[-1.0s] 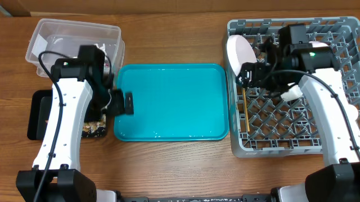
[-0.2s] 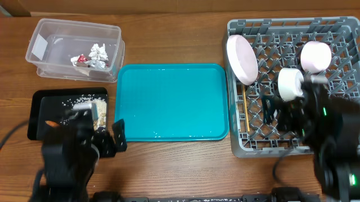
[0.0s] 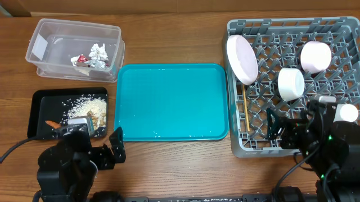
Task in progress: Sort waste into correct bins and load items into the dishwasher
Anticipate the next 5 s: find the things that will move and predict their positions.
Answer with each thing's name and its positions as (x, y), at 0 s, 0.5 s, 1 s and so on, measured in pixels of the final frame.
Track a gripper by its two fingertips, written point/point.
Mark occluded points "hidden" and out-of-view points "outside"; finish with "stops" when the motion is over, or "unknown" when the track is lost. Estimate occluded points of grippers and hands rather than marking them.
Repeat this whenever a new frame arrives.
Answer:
robot's left gripper: (86, 132)/(120, 129) (89, 142)/(122, 138) (89, 142)/(122, 138) (89, 143)/(122, 138) (89, 143)/(122, 138) (89, 143)/(122, 138) (89, 143)/(122, 138) (88, 140)/(121, 136) (94, 121)/(125, 120) (99, 118)/(129, 119) (99, 119)/(129, 119)
robot's right gripper: (268, 110)/(300, 111) (267, 116)/(299, 117) (268, 115)/(300, 116) (266, 112)/(298, 107) (258, 114)/(287, 112) stops

